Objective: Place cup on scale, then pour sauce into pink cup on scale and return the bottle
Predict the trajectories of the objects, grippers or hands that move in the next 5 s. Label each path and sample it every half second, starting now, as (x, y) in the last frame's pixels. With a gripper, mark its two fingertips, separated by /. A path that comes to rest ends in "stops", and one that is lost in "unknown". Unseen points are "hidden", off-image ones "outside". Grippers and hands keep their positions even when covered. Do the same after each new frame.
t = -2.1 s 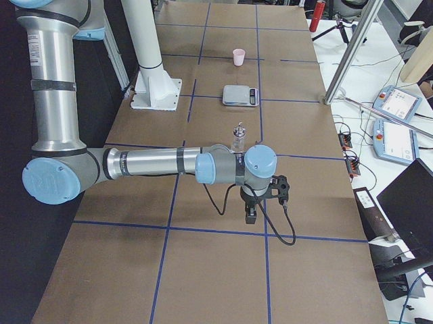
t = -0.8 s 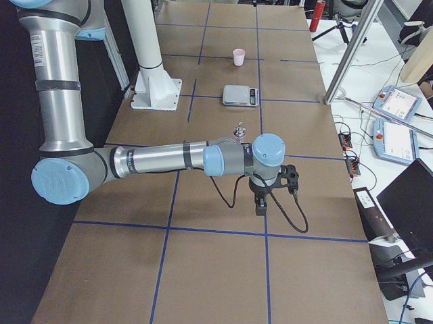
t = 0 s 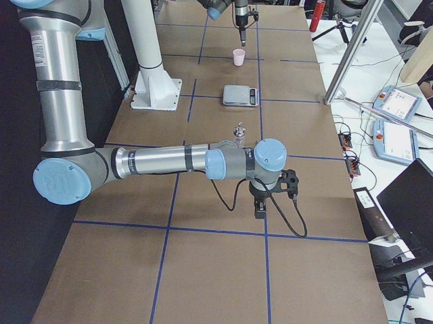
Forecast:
pink cup: (239, 57) (239, 57) (239, 57) (239, 57) (240, 55) (245, 52) (245, 73) (241, 82) (239, 86) stops
robot's left gripper: (243, 42)/(244, 47) (241, 46)/(243, 52) (239, 49)/(240, 55) (239, 53)/(239, 56) (240, 51)/(240, 52) (248, 51)/(248, 51) (242, 73)/(243, 73) (238, 82)/(238, 82) (237, 84)/(238, 84) (238, 74)/(241, 78) (248, 49)/(253, 54)
robot's right gripper: (256, 191)/(257, 214) (258, 188)/(260, 211) (260, 187)/(261, 211) (260, 187)/(262, 210) (261, 186)/(263, 209) (264, 182)/(266, 205) (264, 179)/(266, 202) (264, 179)/(266, 202) (264, 179)/(266, 202) (265, 174)/(268, 197) (258, 144)/(259, 166)

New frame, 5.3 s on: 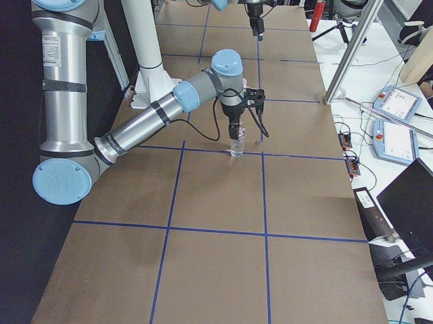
clear glass sauce bottle: (238, 142) (238, 142) (238, 142) (238, 142) (238, 142) (238, 142) (238, 142) (240, 131) (243, 111) (246, 91) (248, 88)
robot's left gripper: (256, 38)/(261, 42) (262, 27)/(266, 31) (261, 25)/(266, 29) (261, 23)/(262, 29) (262, 14)/(260, 22) (264, 11)/(261, 20) (264, 12)/(261, 21) (264, 12)/(261, 21) (264, 11)/(261, 20) (265, 1)/(261, 10) outside/(261, 3)
robot's right gripper: (238, 119)/(236, 138) (224, 112)/(220, 129) (222, 116)/(218, 131) (227, 129)/(225, 143) (231, 134)/(229, 147) (233, 138)/(231, 150) (241, 138)/(239, 149) (245, 137)/(246, 145) (248, 114)/(250, 121) (250, 91)/(254, 95) (250, 96)/(254, 93)

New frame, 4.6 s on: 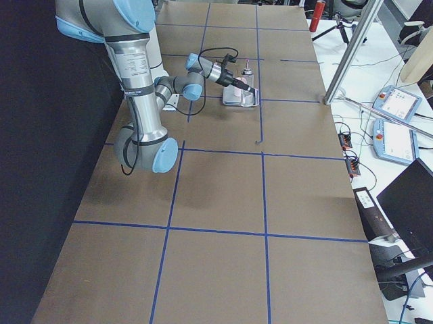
clear glass sauce bottle: (247, 86) (248, 89) (249, 93) (250, 94) (251, 91) (251, 92) (251, 93) (250, 95) (248, 99) (247, 103) (245, 108)
robot's right gripper: (250, 90)/(254, 92) (251, 97)/(254, 91) (252, 99)/(255, 89) (253, 100)/(257, 89) (254, 96)/(257, 84) (255, 94)/(258, 81) (255, 95)/(257, 83) (253, 97)/(256, 88) (251, 93)/(254, 91) (250, 92)/(252, 97) (250, 108)/(250, 116)

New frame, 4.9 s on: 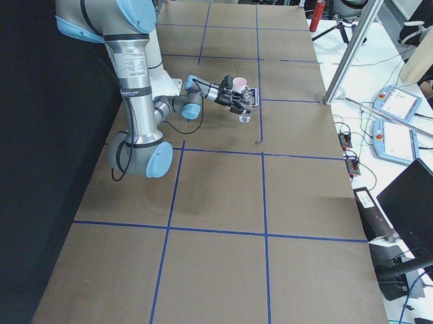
clear glass sauce bottle: (246, 106) (245, 119) (244, 132) (243, 137) stops
robot's right gripper: (250, 104)/(251, 112) (251, 120)/(250, 130) (250, 133)/(248, 143) (248, 137)/(247, 146) (247, 138)/(246, 147) (246, 136)/(244, 148) (237, 133)/(235, 147) (222, 129)/(220, 142) (212, 103)/(208, 116) (224, 85)/(221, 98) (250, 108)/(253, 122)

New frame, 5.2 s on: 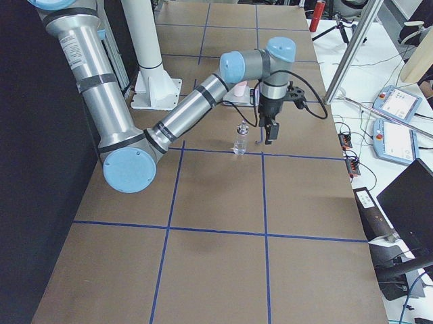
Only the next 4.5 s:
robot's left gripper: outside/(262, 3) outside outside outside outside/(244, 1) outside/(243, 3) outside/(243, 3) stops
robot's right gripper: (261, 127)/(267, 143) (269, 193)/(278, 216) (262, 216)/(271, 239) (258, 213)/(263, 237) (259, 207)/(261, 232) (261, 205)/(263, 229) (261, 204)/(264, 228) (261, 206)/(264, 231) stops

